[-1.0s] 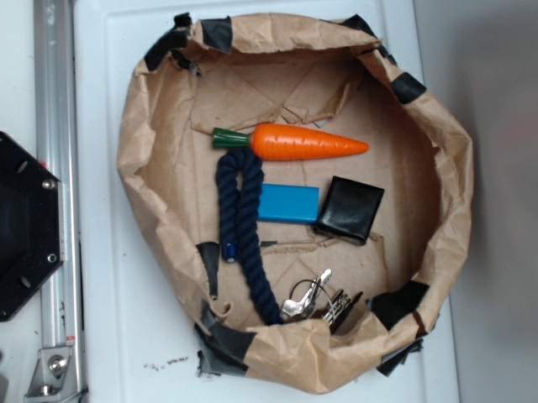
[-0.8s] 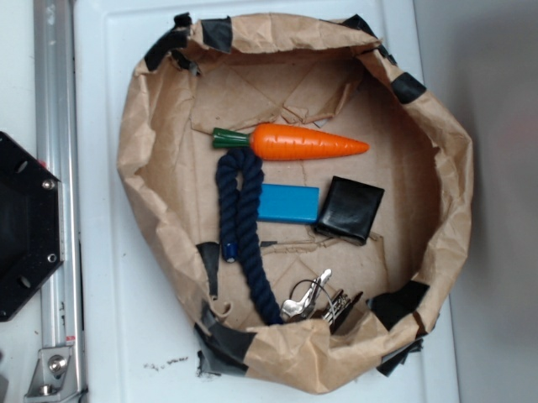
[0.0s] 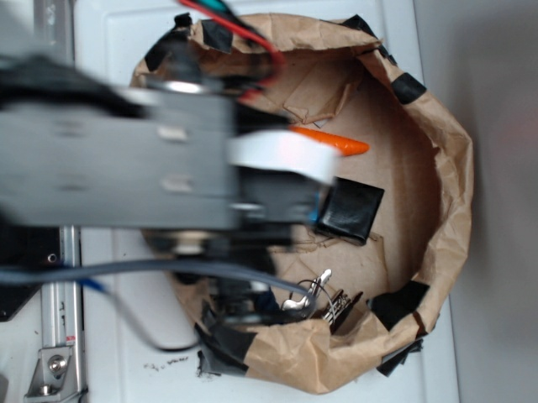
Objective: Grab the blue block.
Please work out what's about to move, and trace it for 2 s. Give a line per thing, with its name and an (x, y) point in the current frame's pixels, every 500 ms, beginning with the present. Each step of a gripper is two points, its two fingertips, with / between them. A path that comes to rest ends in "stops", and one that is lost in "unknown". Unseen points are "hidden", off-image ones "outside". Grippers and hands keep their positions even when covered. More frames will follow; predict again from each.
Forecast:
blue block: (287, 204) hidden hidden hidden (251, 214)
orange toy carrot: (291, 142) (291, 142) (294, 138) (280, 132) (268, 124)
dark blue rope: (245, 227) (245, 227) (245, 227) (234, 230) (228, 233)
robot gripper: (237, 126)/(245, 265) (276, 139)/(278, 257) (303, 152)/(299, 257) (288, 147)/(286, 248) (290, 143)/(282, 249)

